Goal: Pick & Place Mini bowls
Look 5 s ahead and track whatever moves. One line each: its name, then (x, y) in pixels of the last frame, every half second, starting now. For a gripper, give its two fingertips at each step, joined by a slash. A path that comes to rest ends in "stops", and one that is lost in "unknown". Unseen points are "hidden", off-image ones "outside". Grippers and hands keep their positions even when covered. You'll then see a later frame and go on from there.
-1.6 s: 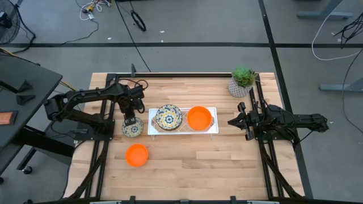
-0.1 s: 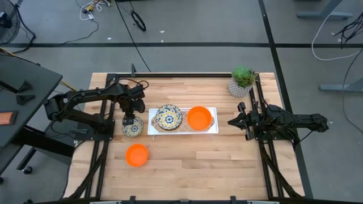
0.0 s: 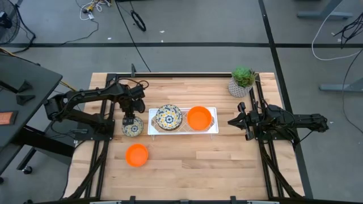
blue and yellow patterned bowl: (132, 127) (132, 127) (132, 126) (133, 127) (133, 127) (132, 124) (129, 120) (131, 114) (137, 110) (145, 111) (157, 111)
robot's left gripper: (135, 112)/(134, 118) (136, 112)/(136, 118) (135, 115)/(135, 117) (136, 116)/(136, 117) (134, 118)/(134, 118) (133, 114)/(133, 114) (131, 110)/(131, 110) (130, 103)/(130, 103) (134, 98)/(134, 98) (142, 99)/(142, 99) (152, 105)/(152, 105)

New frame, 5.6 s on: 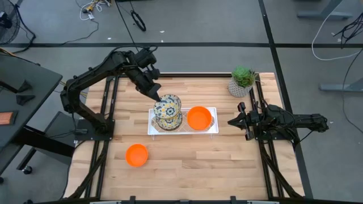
blue and yellow patterned bowl: (167, 107) (168, 110) (169, 113) stops
robot's left gripper: (160, 100)/(160, 100) (162, 104)/(162, 104) (163, 106)/(163, 107) (162, 107)/(162, 107) (162, 106)/(163, 107) (162, 105)/(164, 108) (160, 105)/(163, 109) (154, 105)/(156, 111) (151, 122)/(151, 129) (143, 128)/(143, 135) (133, 135)/(135, 141)

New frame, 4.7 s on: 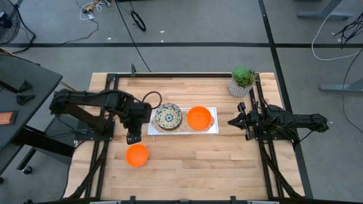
orange plastic bowl: (137, 155) (137, 155) (137, 155) (137, 155) (137, 155) (136, 156) (134, 158) (133, 149) (134, 136) (141, 115) (153, 93)
robot's left gripper: (139, 130)/(140, 137) (130, 138)/(133, 144) (132, 145)/(135, 151) (129, 146)/(132, 152) (129, 147)/(132, 152) (130, 150)/(130, 150) (129, 151)/(129, 151) (124, 142)/(124, 142) (128, 129)/(128, 129) (134, 108)/(134, 108) (141, 85)/(141, 85)

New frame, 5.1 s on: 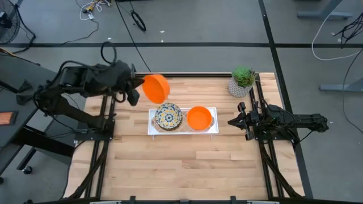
orange plastic bowl: (156, 89) (177, 78) (185, 63) (184, 46) (181, 35) (178, 32) stops
robot's left gripper: (144, 81)/(144, 81) (162, 69)/(162, 69) (182, 61)/(182, 61) (175, 45)/(175, 45) (168, 35)/(168, 35) (165, 33)/(165, 33) (165, 30)/(165, 30) stops
robot's right gripper: (228, 123)/(228, 122) (228, 123)/(228, 122) (228, 124)/(228, 122) (228, 124)/(228, 122) (228, 123)/(228, 122) (228, 123)/(228, 122) (228, 123)/(228, 122) (243, 112)/(243, 111) (274, 90)/(273, 89) (292, 71)/(291, 70) (289, 53)/(288, 53)

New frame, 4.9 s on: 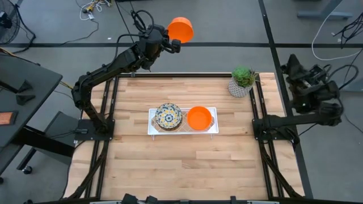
orange plastic bowl: (180, 31) (180, 29) (180, 28) (179, 30) (178, 35) (181, 38) (185, 41) stops
robot's left gripper: (167, 30)/(167, 30) (167, 29)/(167, 29) (166, 28)/(166, 28) (166, 28)/(166, 28) (166, 28)/(166, 28) (168, 29)/(168, 29) (173, 33)/(173, 33) (177, 38)/(177, 38) stops
robot's right gripper: (291, 56)/(291, 56) (279, 42)/(279, 41) (251, 38)/(252, 37) (235, 38)/(237, 38) (220, 43)/(222, 42) (204, 48)/(212, 44) (193, 51)/(202, 45) (191, 51)/(200, 46) (193, 50)/(200, 46) (196, 48)/(200, 46) (198, 47)/(199, 47)

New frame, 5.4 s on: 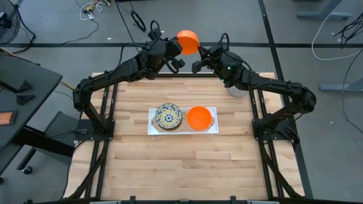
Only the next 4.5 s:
orange plastic bowl: (187, 42) (186, 46) (185, 45) (188, 49) (193, 60) (192, 77) (191, 89) (191, 98) (197, 108) (203, 114)
robot's left gripper: (175, 36)/(176, 37) (171, 32)/(178, 41) (169, 27)/(177, 37) (168, 31)/(177, 42) (170, 58)/(174, 68) (162, 80)/(163, 81) (158, 88)/(158, 88) (157, 93)/(157, 93) (148, 95)/(148, 95) (148, 94)/(148, 95)
robot's right gripper: (198, 47)/(198, 47) (197, 47)/(197, 47) (198, 47)/(198, 47) (201, 48)/(201, 48) (205, 57)/(205, 57) (204, 74)/(204, 74) (200, 88)/(200, 88) (200, 95)/(200, 95) (206, 108)/(206, 108) (216, 114)/(216, 114)

